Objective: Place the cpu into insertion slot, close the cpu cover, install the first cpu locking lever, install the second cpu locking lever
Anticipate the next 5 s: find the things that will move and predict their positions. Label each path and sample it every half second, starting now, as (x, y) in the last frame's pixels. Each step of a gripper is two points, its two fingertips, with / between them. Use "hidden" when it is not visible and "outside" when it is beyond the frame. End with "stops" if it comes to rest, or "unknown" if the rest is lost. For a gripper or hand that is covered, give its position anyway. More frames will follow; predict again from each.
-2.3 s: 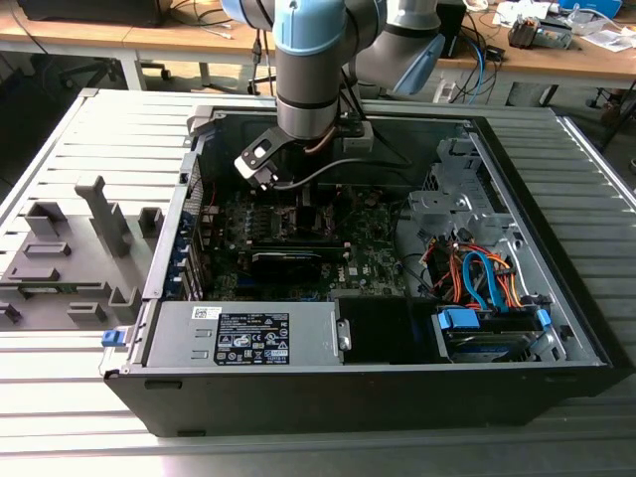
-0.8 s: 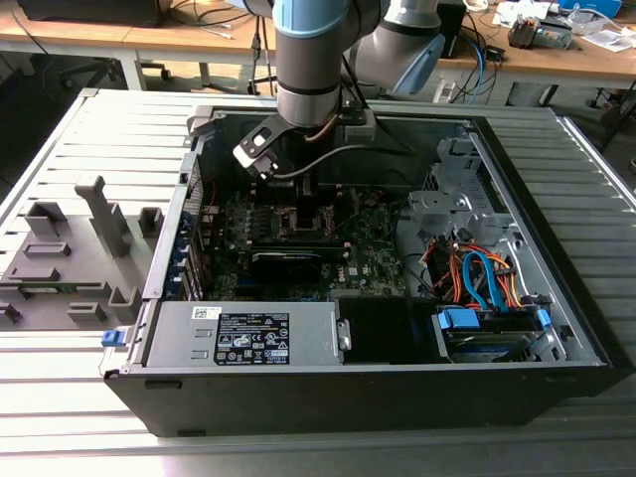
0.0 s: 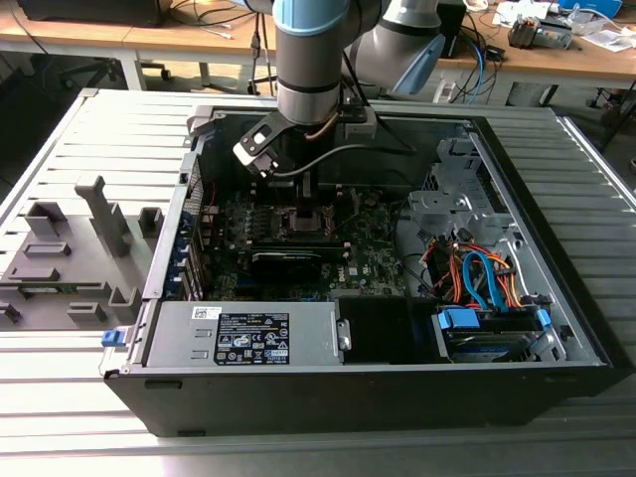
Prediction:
gripper: (304, 219)/(304, 208) (305, 215)/(305, 215) (305, 208)/(305, 208) (306, 202)/(306, 201) (306, 202)/(306, 201) (306, 202)/(306, 201) (308, 202)/(308, 202) (314, 202)/(314, 202) (318, 201)/(318, 201) (325, 200)/(325, 200) (334, 200)/(334, 200)

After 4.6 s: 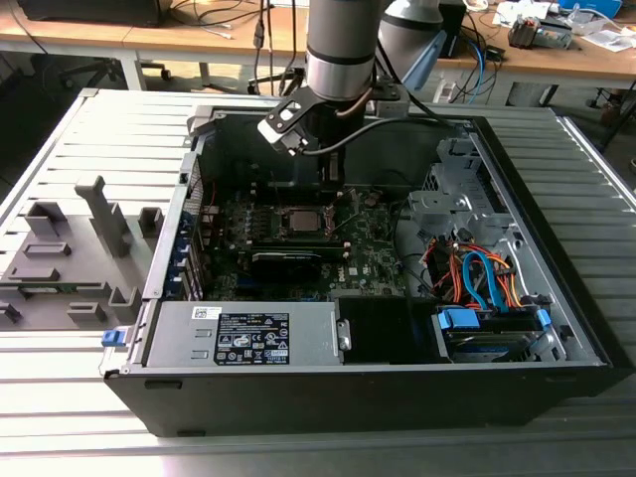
gripper: (327, 200)/(327, 200) (335, 200)/(335, 199) (344, 199)/(344, 198) (354, 198)/(354, 198) (362, 198)/(362, 198) (368, 198)/(368, 198) (369, 199)/(369, 199) (370, 201)/(370, 200) (369, 203)/(369, 202) (366, 203)/(366, 202) (356, 202)/(356, 202)

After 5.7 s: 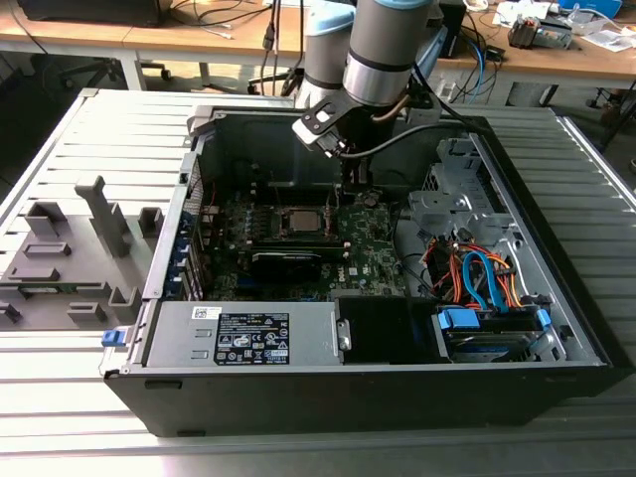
metal CPU cover frame: (331, 207) (325, 210) (319, 213) (313, 215) (307, 218) stops
gripper: (344, 202)/(344, 202) (338, 201)/(338, 201) (334, 199)/(334, 199) (333, 199)/(333, 199) (330, 198)/(330, 198) (325, 199)/(325, 199) (320, 203)/(320, 203) (317, 207)/(317, 207) (314, 209)/(314, 208) (308, 210)/(308, 210) (304, 214)/(304, 213)

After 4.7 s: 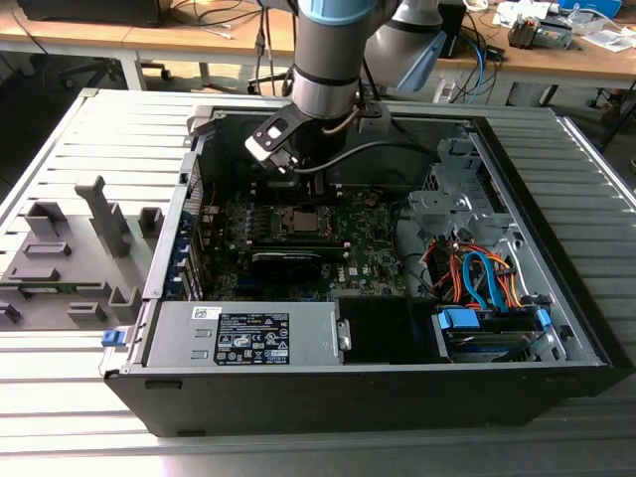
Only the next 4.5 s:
gripper: (306, 211)/(306, 211) (302, 215)/(302, 215) (300, 219)/(300, 219) (297, 223)/(297, 223) (296, 225)/(296, 225) (296, 225)/(296, 225) (297, 223)/(297, 223) (298, 220)/(298, 220) (300, 218)/(300, 218) (301, 215)/(301, 215)

